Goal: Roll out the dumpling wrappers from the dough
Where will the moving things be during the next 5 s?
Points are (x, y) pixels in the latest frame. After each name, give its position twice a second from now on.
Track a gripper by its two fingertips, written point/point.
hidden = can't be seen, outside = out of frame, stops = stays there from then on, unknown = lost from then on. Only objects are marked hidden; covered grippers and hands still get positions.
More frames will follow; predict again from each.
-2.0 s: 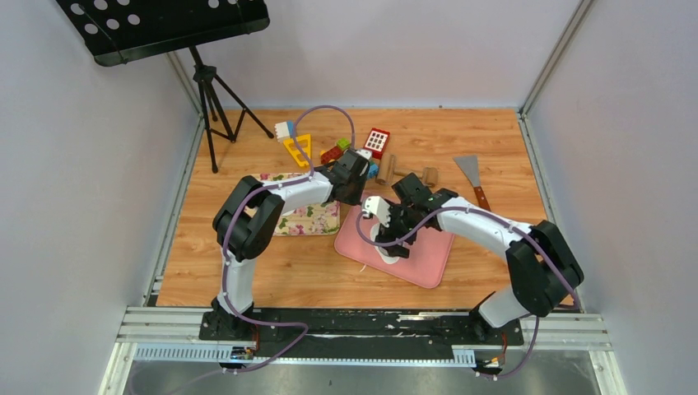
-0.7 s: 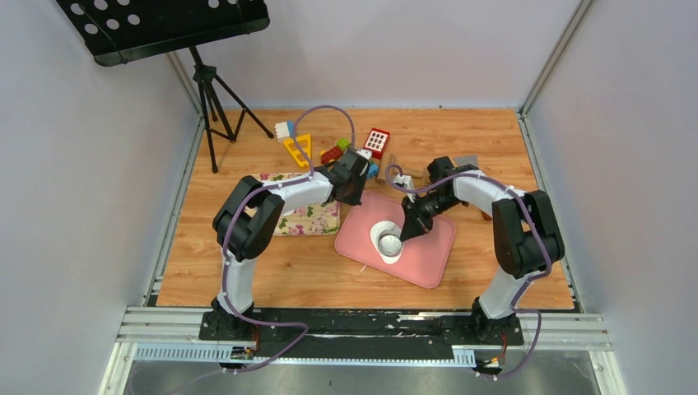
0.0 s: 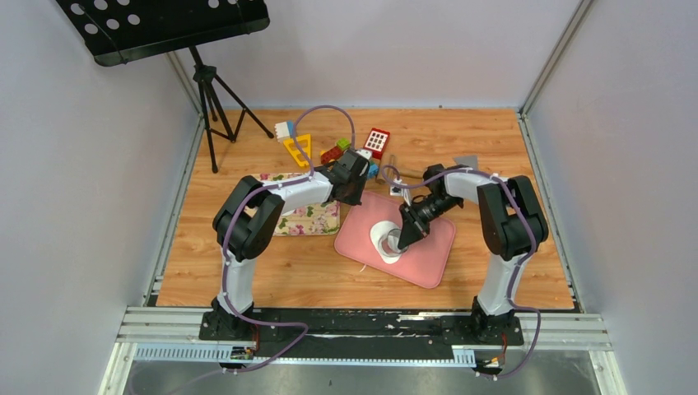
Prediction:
robot's right gripper: (399, 247)/(399, 247) (396, 237)/(396, 236) (403, 250)/(400, 219) (393, 261)/(389, 231) (389, 256)/(387, 227) (391, 256)/(388, 225) (390, 255)/(389, 227) stops

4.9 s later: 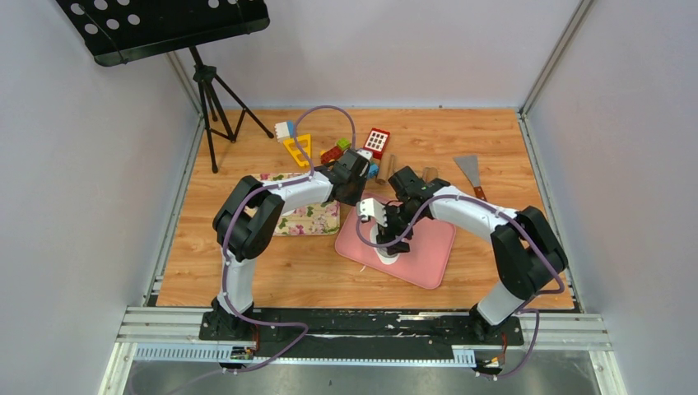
pink mat: (395, 240) (395, 240) (395, 240) (395, 240) (395, 240) (395, 240) (395, 240) (395, 241) (389, 231) stops
robot's left gripper: (357, 202)/(357, 202) (357, 202)/(357, 202) (357, 202)/(357, 202) (357, 202)/(357, 202) (357, 202)/(357, 202) (357, 202)/(357, 202) (357, 202)/(357, 202) (354, 204)/(354, 204) (340, 197)/(340, 197) (334, 197)/(355, 198) (342, 181)/(364, 184)
robot's right gripper: (389, 253)/(387, 232) (385, 252)/(386, 232) (389, 255)/(387, 234) (393, 255)/(388, 234) (391, 255)/(387, 234) (390, 258)/(390, 232) (395, 239)/(397, 207) (441, 210)/(462, 187) (473, 206)/(502, 191) (482, 218)/(507, 208) (479, 210)/(496, 205)

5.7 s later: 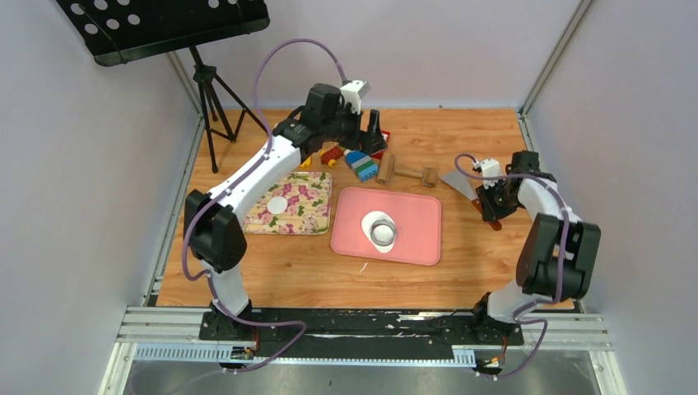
metal scraper with wooden handle: (471, 196) (455, 187) (439, 184) (427, 190) (424, 186) (421, 172) (418, 163) (417, 166) stops
robot's left gripper: (362, 138)/(386, 146) (392, 163)/(408, 165) (412, 166)/(422, 165) (409, 183)/(414, 183) (414, 182)/(414, 182) (403, 159)/(403, 159) (392, 155)/(392, 155) (398, 158)/(398, 158) (393, 156)/(393, 156) (394, 165)/(394, 165) (397, 167)/(397, 168)
robot's right gripper: (485, 218)/(490, 215) (484, 210)/(490, 205) (460, 218)/(464, 212) (457, 220)/(461, 214) (450, 227)/(463, 209) (447, 201)/(465, 183) (454, 184)/(458, 175) (442, 188)/(443, 180) (443, 182)/(443, 175) (444, 176)/(444, 172) (446, 175)/(445, 174)

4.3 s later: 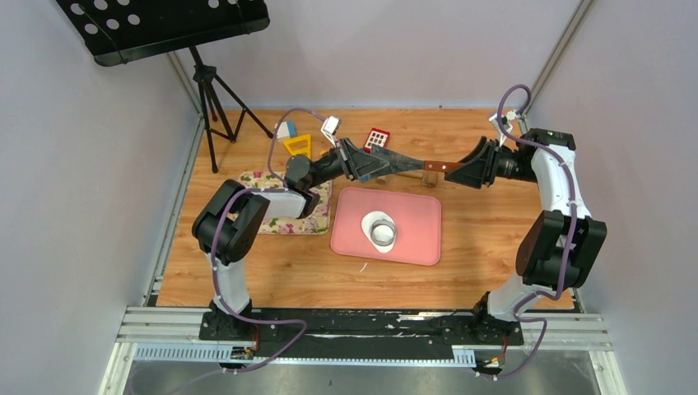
metal scraper with wooden handle: (416, 165) (415, 168) (422, 170) (432, 194) (431, 207) (425, 210) (422, 213) (420, 214) (419, 208) (418, 196) (430, 205)
robot's left gripper: (389, 162)/(389, 162) (396, 167)/(396, 167) (390, 167)/(392, 167) (345, 147)/(363, 155) (332, 184)/(353, 193) (327, 187)/(347, 196) (335, 186)/(353, 196) (336, 189)/(353, 199) (337, 191)/(353, 201) stops
robot's right gripper: (445, 177)/(444, 172) (446, 175)/(446, 174) (446, 177)/(446, 176) (459, 205)/(461, 204) (454, 209)/(456, 209) (444, 212)/(446, 212) (442, 214)/(444, 213) (440, 215)/(442, 215) (440, 212)/(443, 211) (438, 199)/(440, 198) (453, 206)/(455, 205)

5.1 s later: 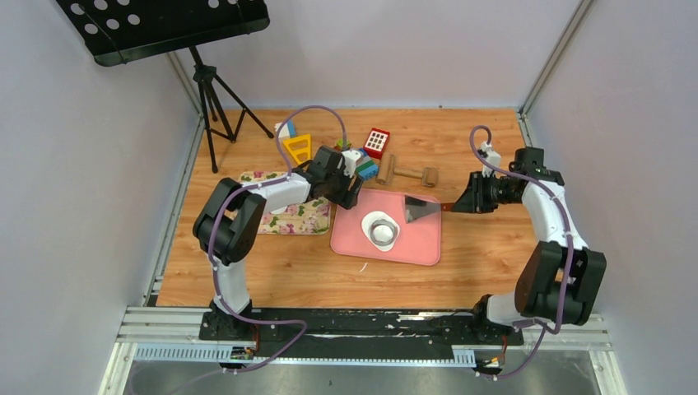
metal scraper with wooden handle: (432, 207) (425, 213) (423, 221) (422, 222) (423, 223) (430, 222) (427, 205) (418, 198) (408, 199) (398, 200) (404, 195)
robot's left gripper: (340, 193)/(357, 203) (341, 193)/(358, 203) (342, 191)/(359, 201) (342, 191)/(359, 201) (342, 191)/(359, 200) (342, 191)/(359, 201) (347, 194)/(363, 204) (341, 180)/(360, 194) (319, 188)/(337, 204) stops
robot's right gripper: (452, 209)/(454, 209) (449, 213)/(451, 214) (448, 221)/(450, 222) (451, 220)/(451, 221) (450, 223)/(451, 224) (458, 223)/(458, 225) (460, 199)/(461, 200) (442, 188)/(444, 188) (427, 198)/(428, 199) stops

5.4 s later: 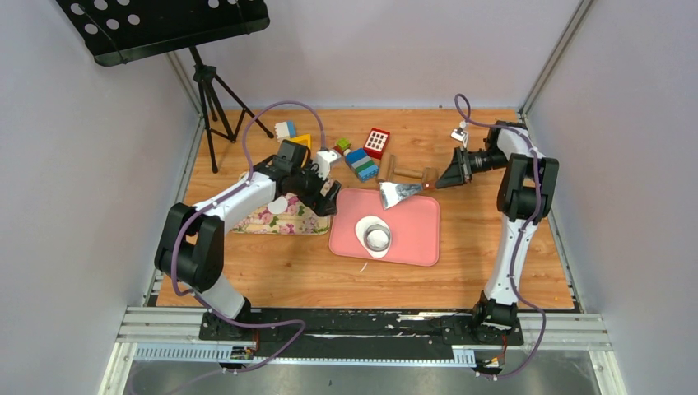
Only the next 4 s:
metal scraper with wooden handle: (410, 191) (400, 195) (387, 197) (377, 200) (370, 203) (374, 198) (379, 192) (399, 192) (427, 197)
robot's right gripper: (436, 186)/(436, 187) (436, 178)/(437, 177) (409, 191)/(411, 189) (396, 189)/(398, 187) (391, 198)/(393, 196) (394, 202)/(396, 200) (405, 191)/(406, 190) (428, 186)/(430, 185) (455, 206)/(458, 206)

